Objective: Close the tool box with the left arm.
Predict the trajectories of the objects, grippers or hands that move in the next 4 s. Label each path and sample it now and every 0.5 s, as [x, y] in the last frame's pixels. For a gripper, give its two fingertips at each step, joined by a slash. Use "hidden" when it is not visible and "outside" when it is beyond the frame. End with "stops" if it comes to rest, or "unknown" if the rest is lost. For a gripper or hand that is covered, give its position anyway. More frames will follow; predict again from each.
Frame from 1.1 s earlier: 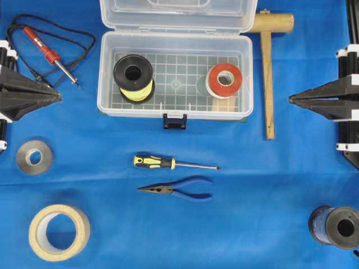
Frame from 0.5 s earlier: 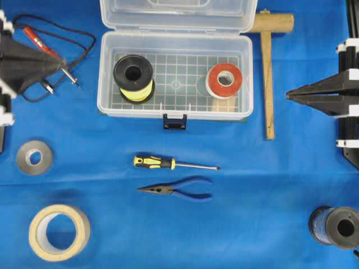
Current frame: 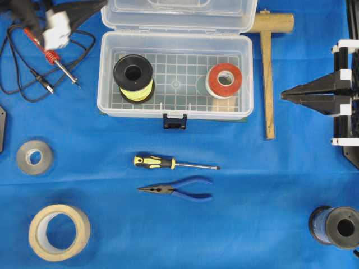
clear plastic toolbox lid: [178, 13] [178, 13] [178, 13] [179, 14] [179, 28] [177, 59] [177, 65] stops
robot's left gripper: outside outside outside outside outside/[161, 43] [131, 73]/[134, 116] [116, 85]/[116, 130] [79, 79]/[75, 126] [51, 96]/[43, 141]
robot's right gripper: [308, 84]/[308, 76] [301, 87]/[301, 79] [300, 86]/[300, 78] [300, 82]/[300, 74] [301, 81]/[300, 74] [302, 73]/[302, 65] [304, 71]/[304, 63] stops

